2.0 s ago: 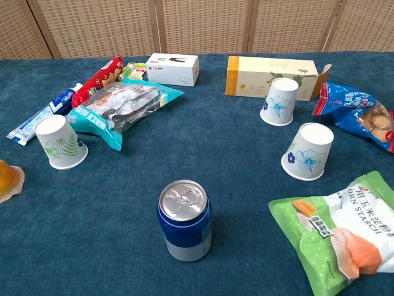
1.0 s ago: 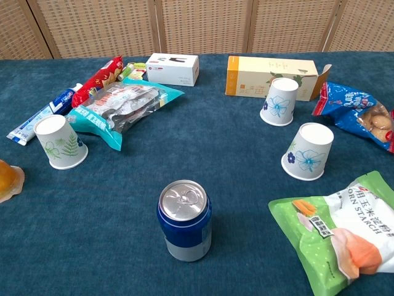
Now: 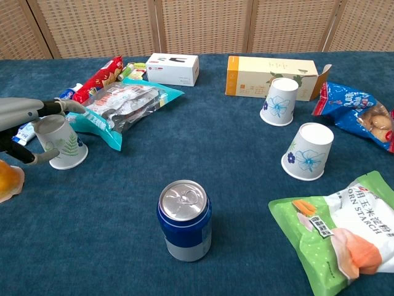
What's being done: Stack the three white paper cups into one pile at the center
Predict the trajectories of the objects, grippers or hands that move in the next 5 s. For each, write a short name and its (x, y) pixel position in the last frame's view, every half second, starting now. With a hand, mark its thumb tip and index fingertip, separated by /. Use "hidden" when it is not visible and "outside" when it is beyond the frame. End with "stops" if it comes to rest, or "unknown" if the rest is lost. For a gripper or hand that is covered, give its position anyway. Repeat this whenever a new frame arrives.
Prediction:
white paper cup with green fern print: (61, 142) (60, 146) (68, 125) (121, 105) (176, 118) (209, 132) (217, 138) stops
left robot hand: (58, 152)/(84, 111) (62, 148)/(82, 126) (69, 126)/(91, 102) (122, 106)/(145, 83) (179, 119)/(199, 99) (208, 135)/(233, 109) (206, 129)/(238, 88) (117, 89)/(152, 37) (11, 65)/(47, 1) outside outside
right robot hand: outside outside outside outside outside outside outside outside outside (369, 148)/(333, 81) (331, 168)/(295, 108)

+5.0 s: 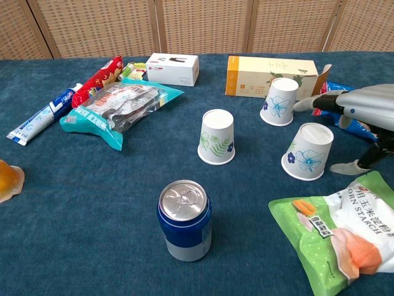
white paper cup with blue flower print: (308, 152) (308, 152) (313, 155) (296, 134) (268, 106) (235, 99) (218, 96) (213, 102) (214, 111) (217, 130) (217, 130)
right robot hand: (331, 168)/(295, 108) (321, 163)/(285, 114) (320, 161)/(300, 136) (302, 139)/(284, 113) (272, 109)/(254, 83) (238, 102)/(220, 78) (219, 99)/(202, 76) (213, 104)/(196, 83) (216, 108)/(196, 86) (233, 105)/(203, 72) (250, 90)/(220, 50)

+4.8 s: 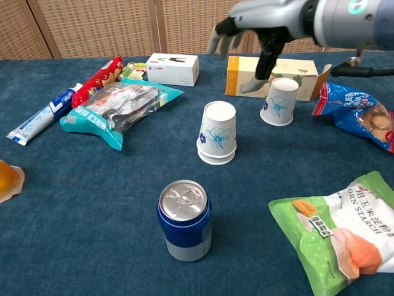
white paper cup with blue flower print: (280, 102) (280, 102) (280, 102) (280, 102) (280, 102) (281, 104) (287, 109) (290, 107) (285, 92) (272, 83) (246, 86)
right robot hand: (242, 90)/(211, 52) (263, 90)/(234, 48) (273, 94)/(246, 52) (280, 100)/(252, 59) (288, 104)/(260, 63) (287, 113)/(265, 85) (286, 116)/(271, 98) (284, 112)/(273, 98) (278, 99)/(267, 83) (264, 90)/(249, 73) (238, 94)/(221, 78)

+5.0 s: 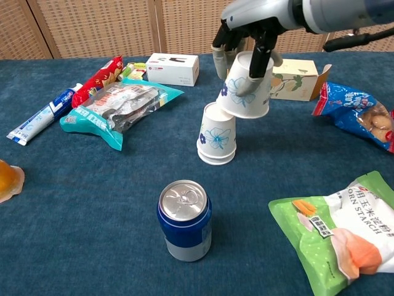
white paper cup with blue flower print: (246, 86) (229, 87) (224, 91) (223, 94) (225, 97) (226, 99) (224, 102) (221, 110) (219, 122) (218, 128) (218, 130)
right robot hand: (238, 94)/(221, 78) (220, 95)/(204, 80) (215, 99)/(198, 83) (215, 102)/(197, 86) (218, 105)/(199, 87) (219, 108)/(197, 87) (218, 111)/(192, 87) (217, 114)/(187, 84) (223, 112)/(191, 73) (225, 108)/(196, 68) (223, 114)/(195, 75)

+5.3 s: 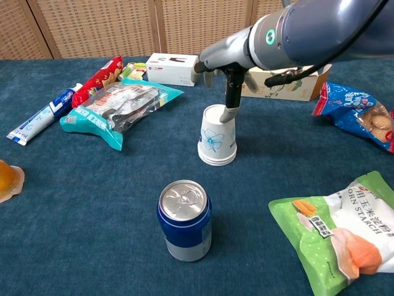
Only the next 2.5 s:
right robot hand: (222, 121)/(194, 81) (259, 71)/(233, 25) (326, 37)/(305, 0) outside outside outside

